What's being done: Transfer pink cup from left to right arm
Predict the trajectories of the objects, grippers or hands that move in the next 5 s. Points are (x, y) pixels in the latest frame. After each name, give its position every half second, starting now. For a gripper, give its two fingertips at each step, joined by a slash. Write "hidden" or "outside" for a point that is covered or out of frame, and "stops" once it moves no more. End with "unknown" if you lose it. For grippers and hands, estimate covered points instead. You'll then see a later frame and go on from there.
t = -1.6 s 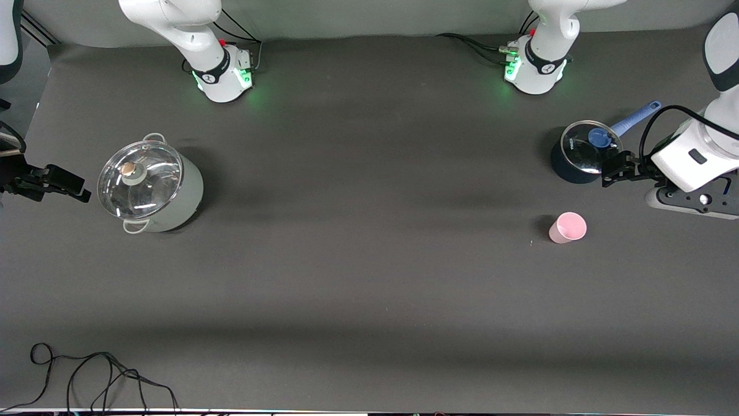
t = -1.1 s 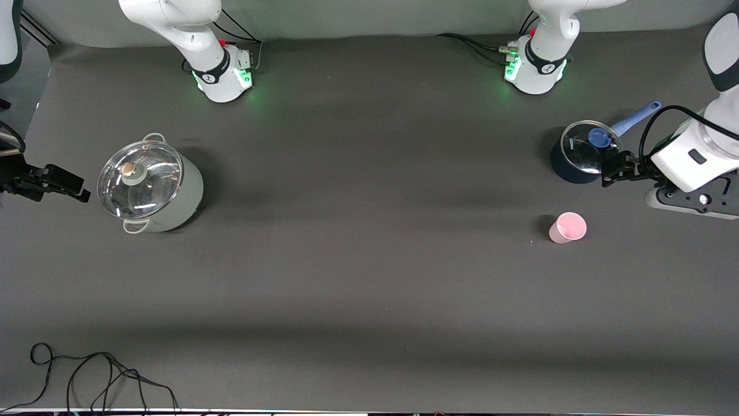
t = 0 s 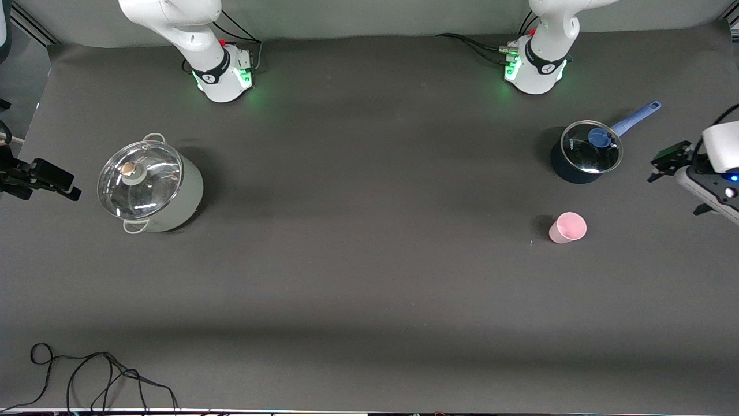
pink cup: (567, 228) (567, 228) (567, 228) (567, 228) (567, 228) (567, 228) (565, 230) (547, 239) (507, 251) (436, 269) (377, 274)
robot's left gripper: (654, 181)/(695, 211) (672, 193)/(697, 231) (664, 204)/(677, 240) (637, 209)/(644, 240) (602, 208)/(608, 238) (576, 214)/(583, 243) (556, 221)/(562, 250) (539, 230)/(543, 251) (489, 245)/(493, 267) (419, 267)/(423, 290) (363, 272)/(372, 296)
robot's right gripper: (32, 195)/(77, 196) (31, 193)/(76, 194) (35, 196)/(79, 197) (35, 196)/(79, 197) (35, 196)/(79, 197) (35, 196)/(79, 197) (35, 196)/(79, 197) (35, 196)/(79, 197) (36, 194)/(79, 198) (47, 179)/(72, 205) (85, 168)/(104, 198)

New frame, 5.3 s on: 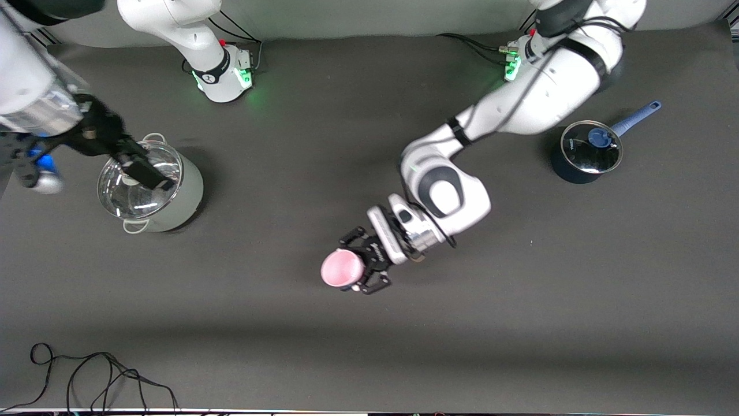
pink cup: (343, 268) (302, 244) (287, 231) (286, 230) (286, 230) (286, 230) (286, 230) (289, 232) (247, 257) (160, 275) (86, 259)
robot's left gripper: (327, 265)/(338, 290) (289, 244)/(302, 268) (274, 230)/(288, 253) (274, 229)/(289, 253) (275, 229)/(290, 253) (275, 229)/(290, 253) (275, 229)/(290, 252) (274, 226)/(296, 259) (312, 250)/(328, 288) (424, 244)/(424, 287) (554, 174)/(544, 219)
robot's right gripper: (148, 156)/(172, 186) (196, 161)/(221, 191) (219, 177)/(241, 208) (235, 201)/(257, 233) (261, 198)/(285, 228) (270, 202)/(290, 226) (280, 215)/(282, 217) (277, 218)/(278, 219) (242, 243)/(243, 245) (136, 272)/(137, 273) (41, 259)/(43, 259)

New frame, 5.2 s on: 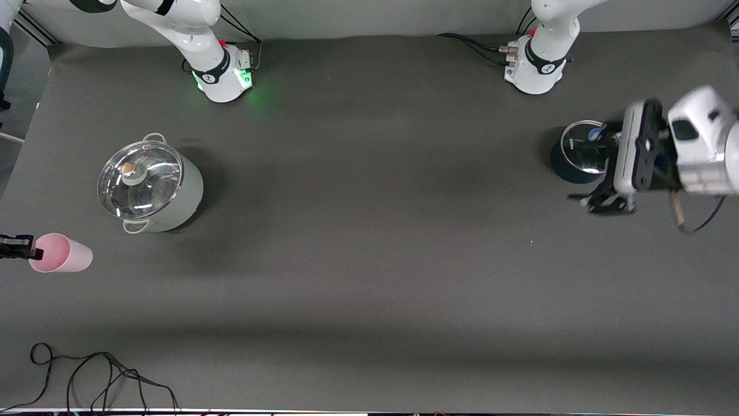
pink cup: (60, 253) (83, 262) (106, 270) (128, 279) (143, 284) stops
robot's left gripper: (580, 147)/(573, 194) (604, 78)/(632, 122) (602, 77)/(632, 120) (598, 77)/(632, 118) (598, 79)/(631, 120) (599, 81)/(634, 121) (601, 87)/(641, 122) (601, 90)/(643, 124) (602, 94)/(646, 126) (602, 94)/(646, 126) (603, 103)/(649, 131)
robot's right gripper: (38, 255)/(40, 255) (74, 269)/(76, 269) (117, 282)/(118, 282) (127, 287)/(131, 286) (103, 291)/(133, 284) (52, 267)/(91, 259) (16, 209)/(61, 206) (36, 186)/(80, 184) (48, 181)/(91, 178) (45, 176)/(89, 173) (46, 175)/(90, 173)

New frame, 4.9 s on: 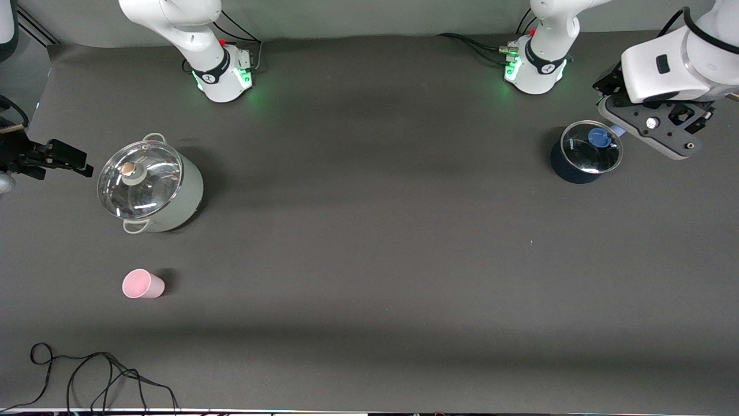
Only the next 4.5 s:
robot's left gripper: (603, 102)/(649, 131) (611, 148)/(660, 162) (609, 154)/(656, 166) (607, 170)/(655, 180) (590, 169)/(637, 166) (584, 168)/(630, 163) (579, 167)/(626, 163) (589, 165)/(637, 163) (596, 166)/(644, 166) (597, 167)/(646, 168)

